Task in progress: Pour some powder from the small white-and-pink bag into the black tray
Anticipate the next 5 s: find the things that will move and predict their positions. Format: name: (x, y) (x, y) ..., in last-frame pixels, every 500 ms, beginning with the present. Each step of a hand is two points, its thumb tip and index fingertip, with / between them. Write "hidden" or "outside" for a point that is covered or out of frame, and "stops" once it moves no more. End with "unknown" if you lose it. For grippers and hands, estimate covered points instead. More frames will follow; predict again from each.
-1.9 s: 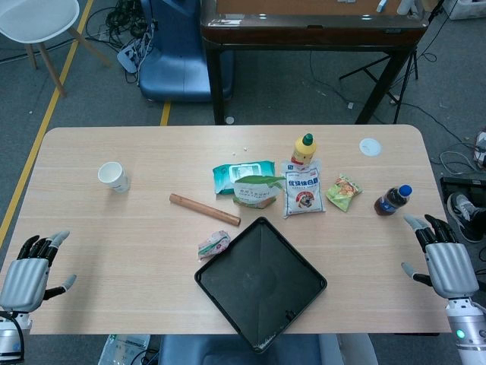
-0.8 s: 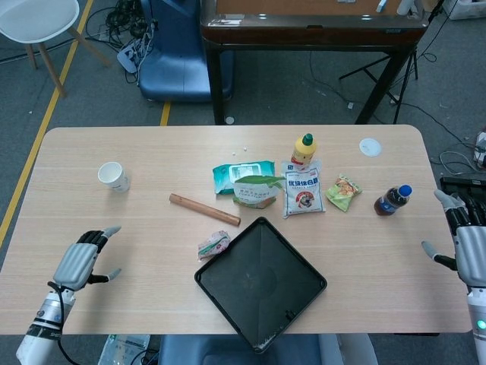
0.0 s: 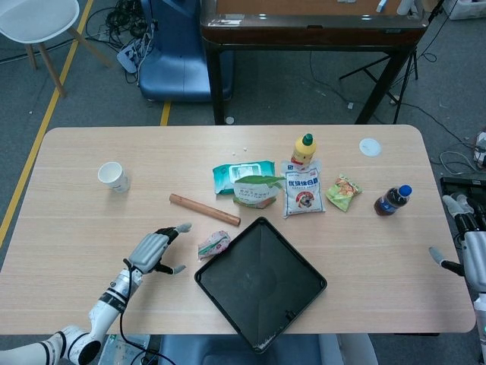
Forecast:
small white-and-pink bag: (214, 244) (214, 244) (214, 244) (214, 244) (213, 243) (208, 239) (198, 230) (203, 245) (208, 257) (206, 256) (196, 249)
left robot hand: (185, 266)/(191, 224) (207, 261)/(213, 220) (218, 261)/(225, 218) (220, 258)/(226, 220) (220, 255)/(226, 228) (215, 245)/(220, 231) (203, 230)/(210, 218) (200, 240)/(211, 227) (199, 251)/(213, 237) (199, 255)/(204, 242) (194, 253)/(191, 239)
right robot hand: (430, 249)/(443, 197) (433, 249)/(446, 198) (439, 252)/(454, 199) (443, 253)/(457, 199) (444, 253)/(458, 198) (442, 251)/(457, 198) (438, 250)/(453, 198) (440, 252)/(456, 200) (440, 253)/(456, 201) stops

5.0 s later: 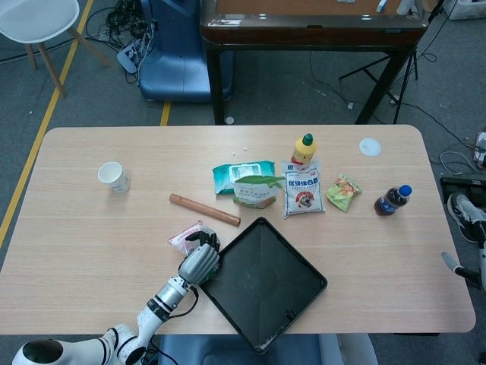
small white-and-pink bag: (196, 249) (203, 253) (207, 252) (204, 239) (202, 240) (205, 244) (210, 245) (214, 245) stops
left robot hand: (194, 253)/(191, 239) (197, 252)/(198, 238) (200, 248)/(207, 234) (200, 243)/(210, 223) (205, 250)/(212, 224) (210, 254)/(219, 224) (214, 255)/(221, 214) (219, 256)/(224, 212) (218, 259)/(223, 214) (214, 258)/(219, 209) (186, 242)/(186, 191)
right robot hand: (443, 254)/(458, 200) (445, 254)/(459, 200) (445, 254)/(459, 200) (443, 252)/(459, 199) (439, 252)/(456, 200) (439, 252)/(456, 200) (441, 252)/(457, 199) (440, 251)/(456, 199) (437, 249)/(453, 198) (435, 248)/(450, 197) (432, 248)/(446, 197)

